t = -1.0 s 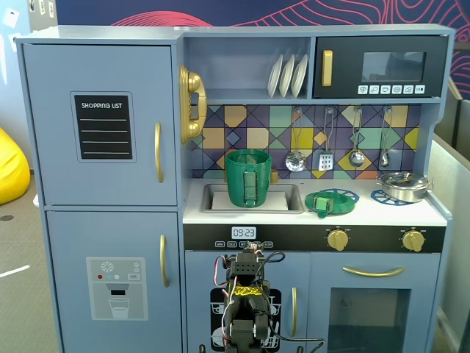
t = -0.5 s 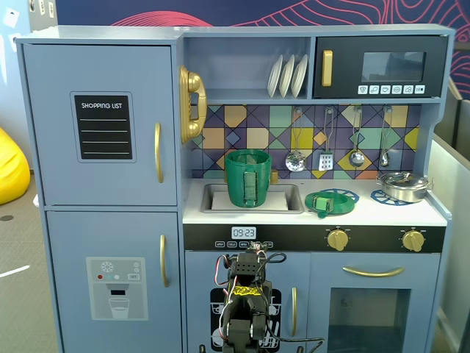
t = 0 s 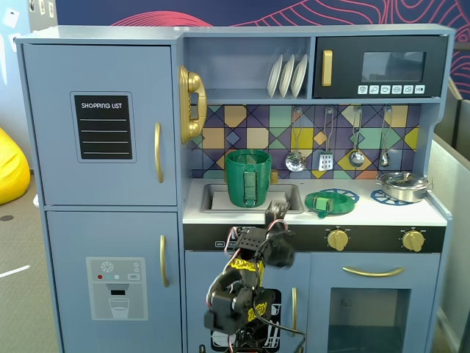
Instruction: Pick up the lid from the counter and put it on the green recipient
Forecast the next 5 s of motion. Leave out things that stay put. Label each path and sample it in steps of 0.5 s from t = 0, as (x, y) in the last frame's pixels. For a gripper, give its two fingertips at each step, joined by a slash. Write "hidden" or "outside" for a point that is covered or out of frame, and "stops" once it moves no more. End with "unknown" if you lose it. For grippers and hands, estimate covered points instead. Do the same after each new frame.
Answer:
green round lid: (330, 203) (330, 203) (330, 203) (330, 203) (330, 203) (320, 172) (289, 145) (257, 141) (250, 148) (249, 154) (248, 156)
black robot gripper: (279, 252)/(285, 252) (305, 217)/(318, 218) (313, 207)/(329, 209) (316, 206)/(329, 207) (318, 204)/(329, 205) (310, 172)/(321, 174) (281, 145)/(293, 146) (252, 141)/(264, 142) (246, 148)/(258, 149) (246, 154)/(260, 155) (244, 152)/(262, 153)

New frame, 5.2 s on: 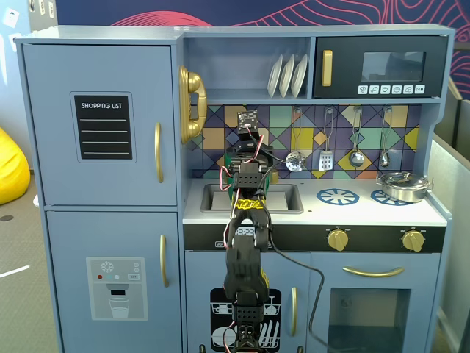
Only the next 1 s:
black robot gripper: (244, 152)/(264, 152) (248, 211)/(262, 212) (247, 269)/(254, 269)

